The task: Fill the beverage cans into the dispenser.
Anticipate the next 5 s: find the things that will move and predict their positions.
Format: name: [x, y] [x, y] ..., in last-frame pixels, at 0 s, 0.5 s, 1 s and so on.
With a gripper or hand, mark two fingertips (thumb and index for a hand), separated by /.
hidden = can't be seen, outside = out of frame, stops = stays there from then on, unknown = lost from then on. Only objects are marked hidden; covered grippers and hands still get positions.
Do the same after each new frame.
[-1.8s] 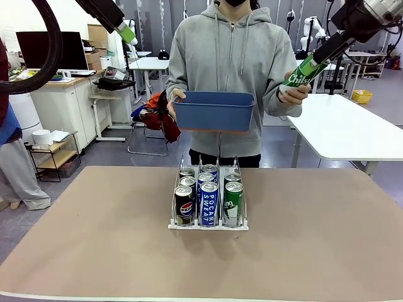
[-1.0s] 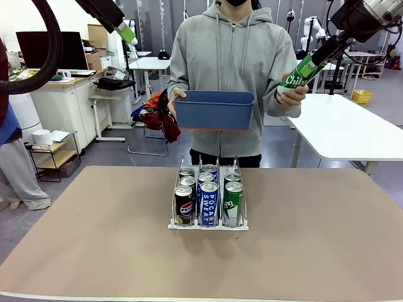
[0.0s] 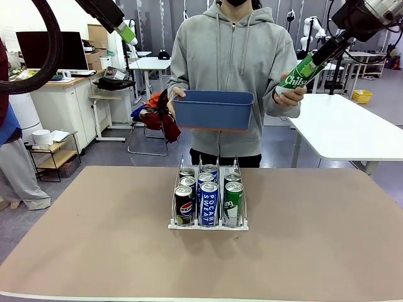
green Chilsung cider can: [300, 75] [300, 75] [300, 75] [300, 76] [300, 78] [300, 78] [305, 81] [317, 99] [328, 133] [311, 167] [310, 167]
blue plastic bin: [213, 110] [215, 110] [215, 110] [210, 110] [201, 110] [199, 110] [208, 106] [217, 106] [224, 106] stops
human hand on the left: [185, 96]/[178, 111] [186, 96]/[179, 111] [187, 96]/[179, 111] [182, 95]/[175, 111] [174, 95]/[166, 111] [170, 95]/[163, 112] [179, 93]/[173, 112] [188, 93]/[182, 111] [195, 92]/[190, 110] stops
human hand on the right: [285, 74]/[294, 89] [285, 75]/[295, 89] [285, 75]/[295, 89] [284, 72]/[300, 92] [298, 66]/[328, 97] [305, 73]/[337, 91] [284, 80]/[304, 96] [253, 91]/[255, 112] [258, 93]/[259, 112] stops
robot's right gripper: [311, 72]/[304, 74] [311, 72]/[304, 74] [311, 72]/[304, 74] [311, 73]/[304, 75] [311, 73]/[304, 75] [311, 73]/[304, 75] [311, 74]/[304, 76] [339, 89]/[336, 93] [340, 129]/[333, 136] [323, 161]/[317, 170] [323, 161]/[316, 170]

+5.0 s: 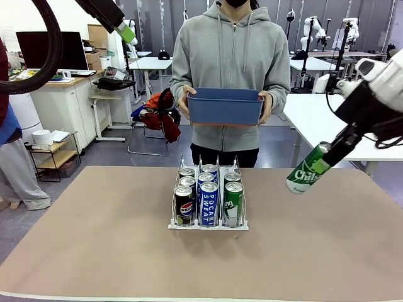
green Chilsung cider can: [310, 167] [284, 184] [260, 190] [250, 201] [246, 205] [241, 204] [238, 199] [234, 198] [232, 201] stops
green Chilsung cider can: [233, 204] [233, 204] [233, 204] [233, 204] [233, 204] [233, 201] [231, 196] stops
green Chilsung cider can: [232, 194] [232, 194] [232, 194] [232, 194] [232, 194] [231, 192] [230, 187] stops
robot's right gripper: [323, 161]/[316, 170] [292, 183]/[279, 192] [271, 186]/[259, 196] [257, 198]/[245, 208] [257, 199]/[245, 210] [250, 198]/[238, 208] [250, 192]/[239, 202] [241, 187]/[230, 196] [239, 192]/[227, 200] [239, 193]/[226, 204] [244, 187]/[226, 199]

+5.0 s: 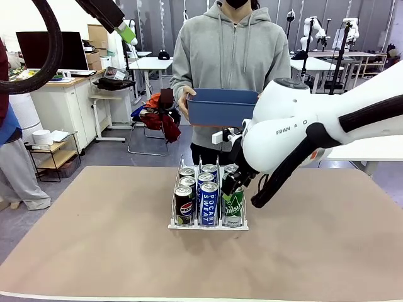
robot's right gripper: [244, 187]/[226, 199] [248, 175]/[228, 186] [249, 176]/[228, 187] [248, 173]/[229, 184] [263, 142]/[250, 148] [283, 104]/[272, 107] [297, 55]/[283, 59] [306, 31]/[291, 34] stops

